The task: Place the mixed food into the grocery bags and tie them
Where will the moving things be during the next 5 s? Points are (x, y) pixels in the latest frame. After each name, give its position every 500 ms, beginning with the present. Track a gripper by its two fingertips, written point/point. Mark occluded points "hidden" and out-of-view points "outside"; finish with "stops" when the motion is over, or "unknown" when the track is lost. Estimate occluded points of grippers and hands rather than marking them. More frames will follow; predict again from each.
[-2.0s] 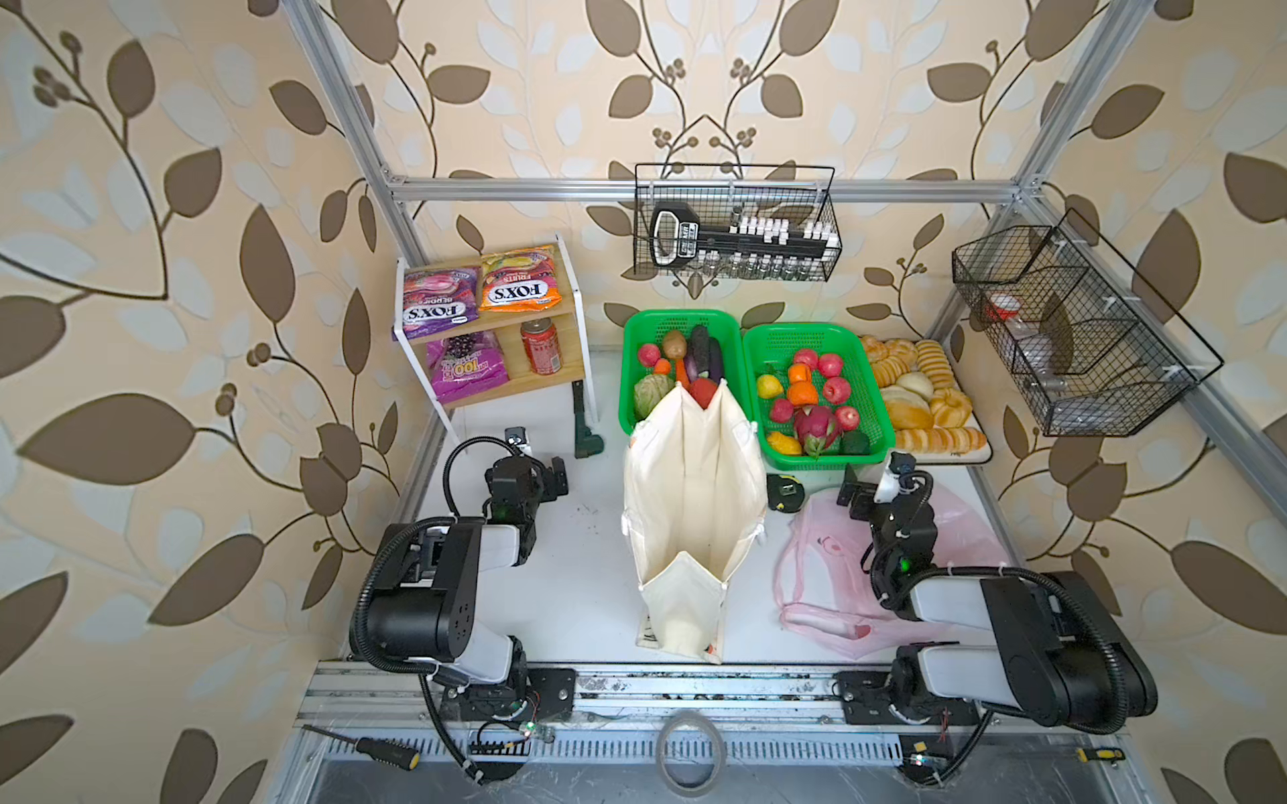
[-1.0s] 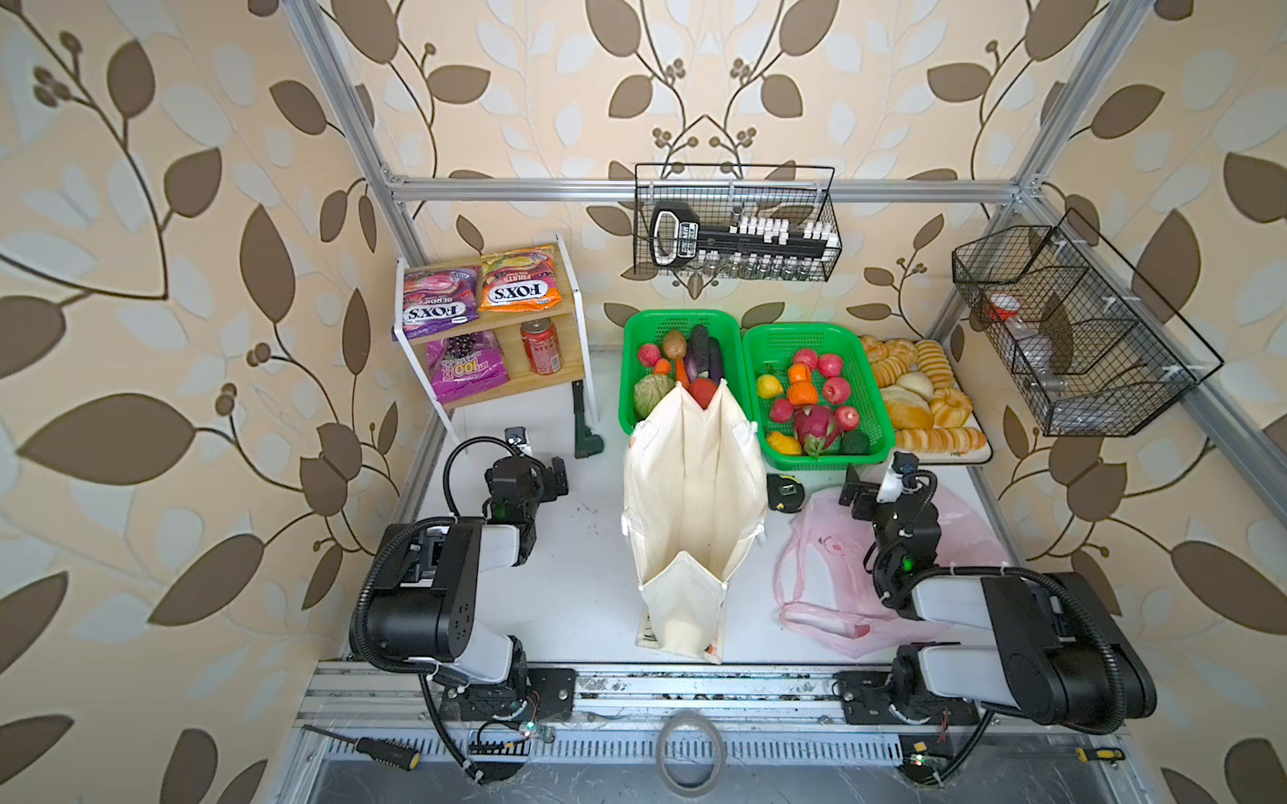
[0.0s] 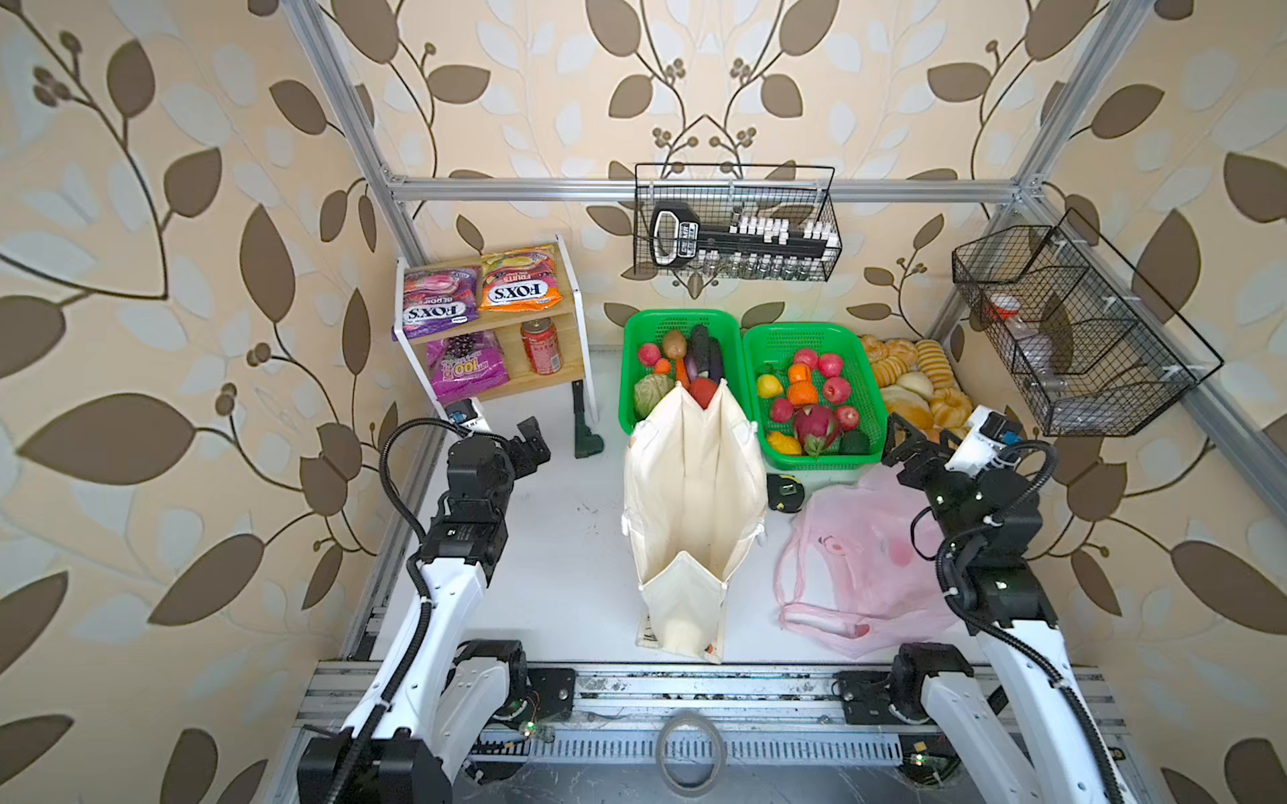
robot's left gripper: (483, 441)/(532, 421) (553, 426)/(589, 415) (630, 445)/(643, 443) (646, 429)/(647, 428) (595, 422)/(629, 421) (514, 411)/(557, 406) (526, 377)/(569, 375) (524, 376)/(568, 372) (524, 361)/(569, 356) stops
robot's right gripper: (891, 416)/(936, 431) (775, 445)/(802, 448) (745, 435)/(749, 436) (754, 422)/(755, 422) (756, 416)/(780, 416) (790, 417)/(823, 416) (832, 426)/(870, 429) (829, 432)/(868, 435) (822, 440)/(861, 444) stops

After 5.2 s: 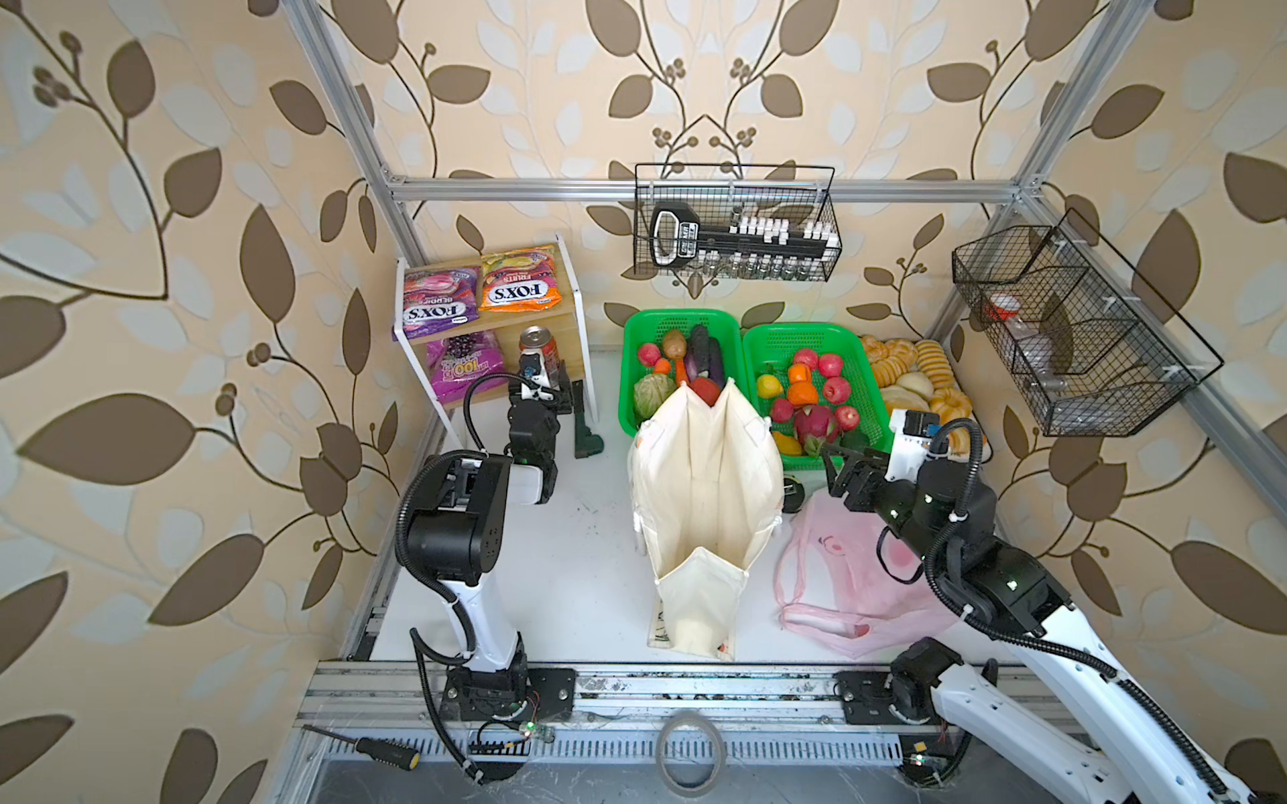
red soda can: (539, 354) (573, 375) (612, 396) (651, 416) (674, 438) (678, 448) (700, 444) (714, 451) (705, 478) stops
robot's left gripper: (529, 366)/(560, 364) (519, 393)/(553, 391) (552, 398)/(586, 407) (644, 418)/(668, 449) (665, 439)/(684, 475) (670, 445)/(686, 483) (661, 430)/(687, 482) (600, 417)/(650, 437) (634, 449)/(651, 452) (642, 455)/(643, 455) (647, 455)/(648, 455)
robot's right gripper: (825, 447)/(863, 452) (823, 448)/(859, 453) (789, 419)/(820, 416) (708, 429)/(742, 394) (675, 444)/(708, 405) (664, 456)/(687, 429) (670, 455)/(694, 430) (705, 446)/(737, 426) (680, 472)/(711, 456) (681, 482)/(712, 470) (691, 466)/(722, 460)

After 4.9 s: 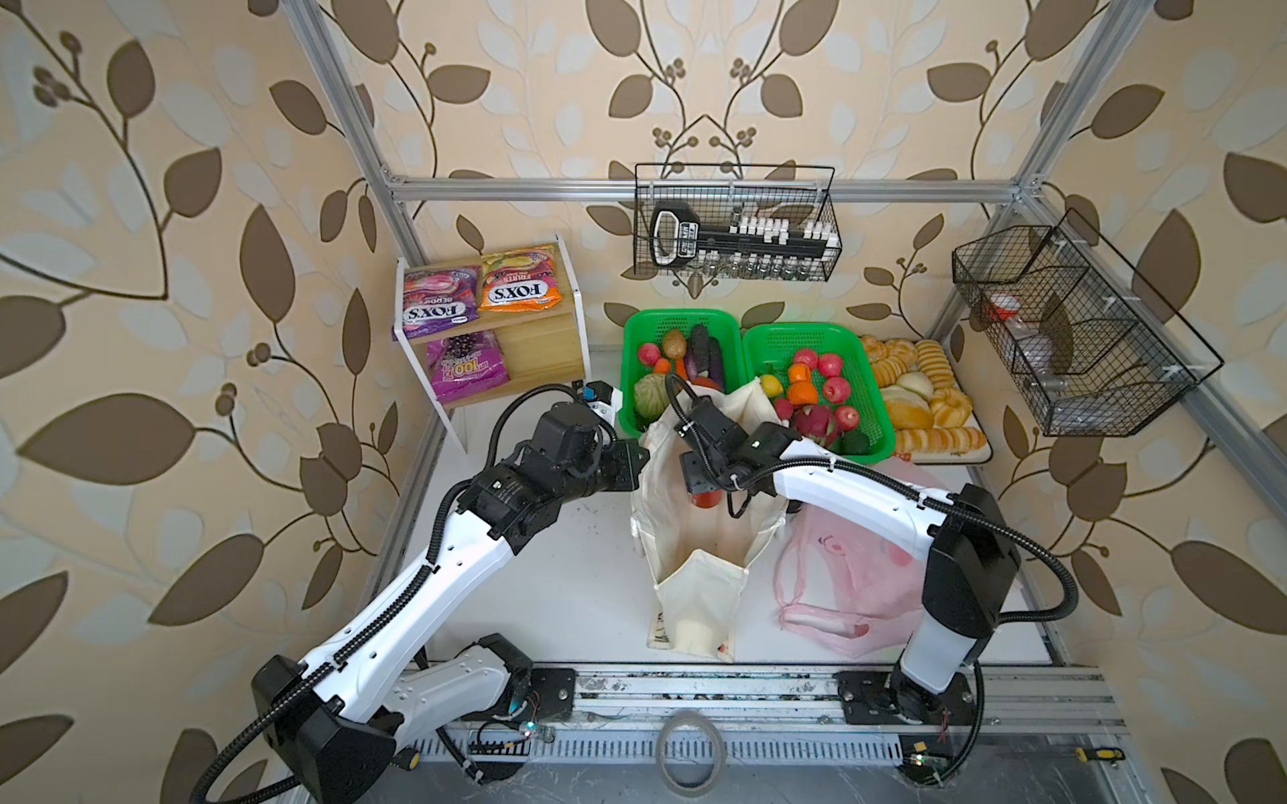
robot's left gripper: (647, 455)/(647, 455) (643, 457)/(644, 456) (643, 455)/(644, 455) (642, 453)/(643, 453) (643, 453)/(644, 453) (643, 454)/(644, 454) (634, 451)/(654, 450) (555, 408)/(607, 410) (497, 397)/(543, 403) (491, 370)/(531, 382) (479, 363)/(523, 378)
robot's right gripper: (690, 470)/(722, 463) (683, 464)/(714, 460) (683, 464)/(713, 461) (681, 462)/(711, 459) (674, 458)/(713, 454) (672, 443)/(714, 437) (688, 406)/(731, 400) (729, 404)/(762, 402) (744, 415)/(773, 414) (768, 423)/(799, 423) (766, 430)/(799, 431)

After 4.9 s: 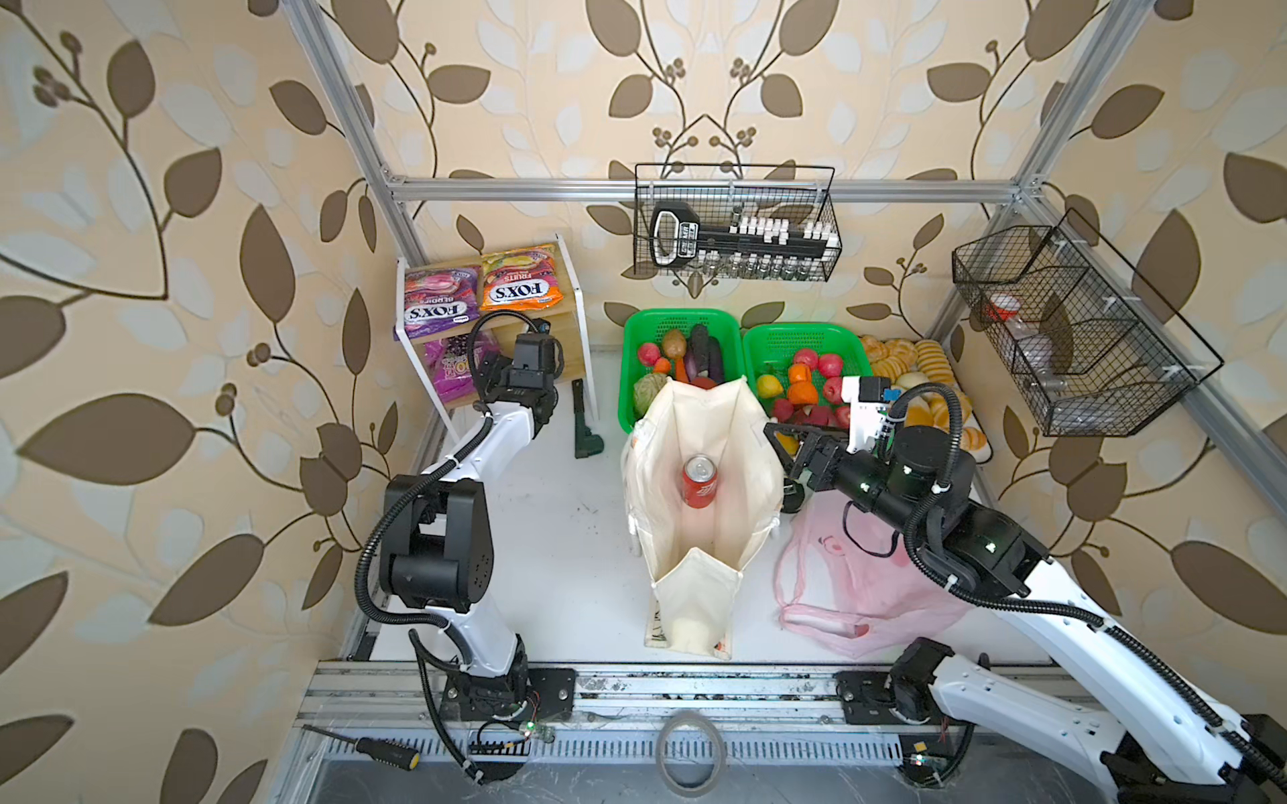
purple grape candy pouch: (460, 364) (460, 364) (477, 368) (482, 369) (488, 371) stops
robot's left gripper: (482, 364)/(524, 378) (486, 363)/(517, 374) (504, 377)/(505, 377) (506, 390)/(532, 395) (484, 380)/(540, 372) (484, 430)/(516, 391) (493, 428)/(504, 384) (487, 416)/(488, 372) (497, 429)/(495, 384) (503, 401)/(499, 372) (501, 394)/(498, 381)

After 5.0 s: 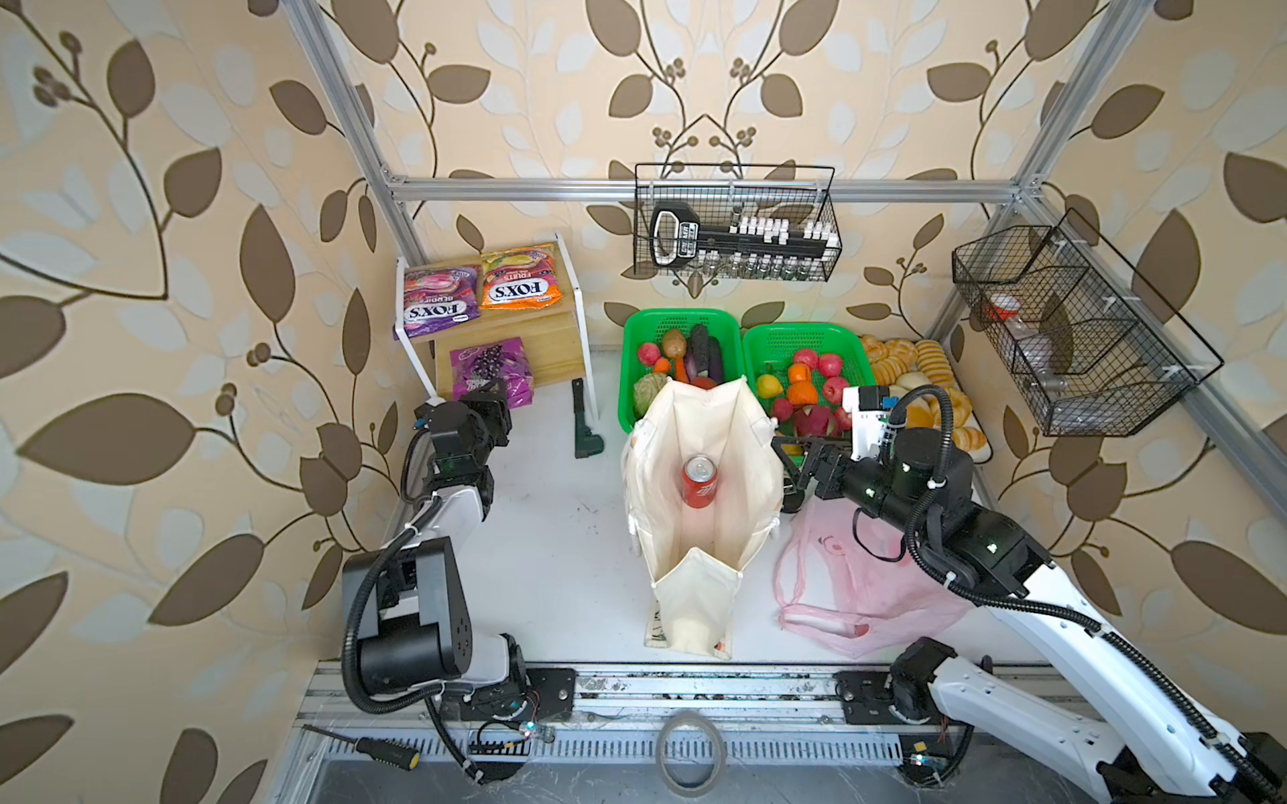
purple grape candy pouch: (493, 376) (530, 368) (566, 361) (626, 391) (689, 465) (707, 505) (701, 524) (709, 528) (701, 539) stops
robot's left gripper: (501, 394)/(498, 381) (516, 396)/(520, 385) (552, 387)/(559, 380) (628, 415)/(636, 413) (677, 479)/(689, 482) (690, 506)/(701, 512) (684, 523)/(691, 532) (714, 512)/(717, 522) (689, 530)/(693, 539) (693, 541)/(700, 544) (688, 558)/(706, 567)
robot's right gripper: (774, 441)/(808, 442) (775, 442)/(809, 442) (767, 430)/(792, 431) (756, 441)/(790, 449) (757, 458)/(769, 461) stops

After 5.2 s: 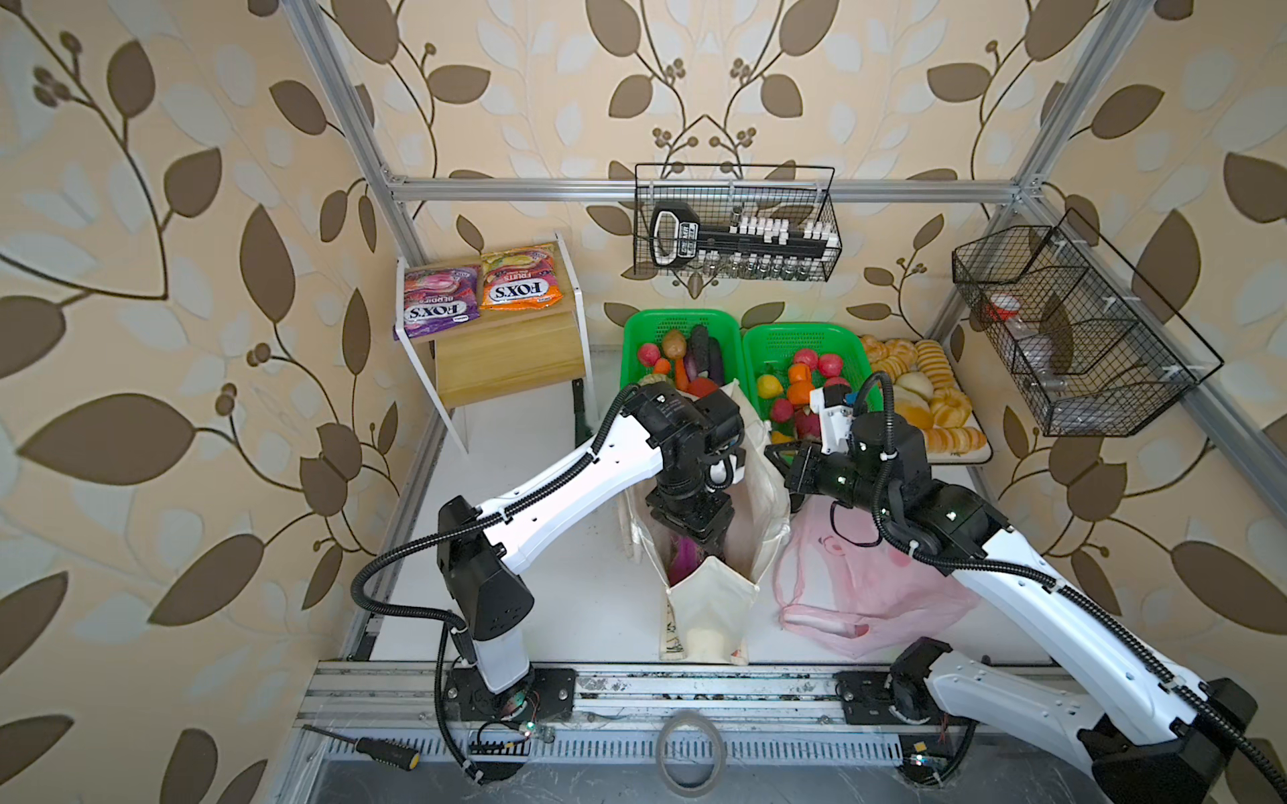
orange Fox's candy packet: (519, 279) (519, 279) (519, 279) (519, 279) (519, 279) (519, 279) (523, 281) (542, 284) (614, 352) (699, 477) (720, 519)
robot's left gripper: (690, 535)/(718, 552) (621, 426)/(671, 447) (482, 329)/(526, 306) (466, 299)/(490, 270) (476, 302)/(498, 273) (485, 305)/(503, 280) (503, 295)/(504, 294) (502, 278)/(503, 277) (615, 340)/(616, 340) (696, 470)/(697, 470) (700, 525)/(712, 525)

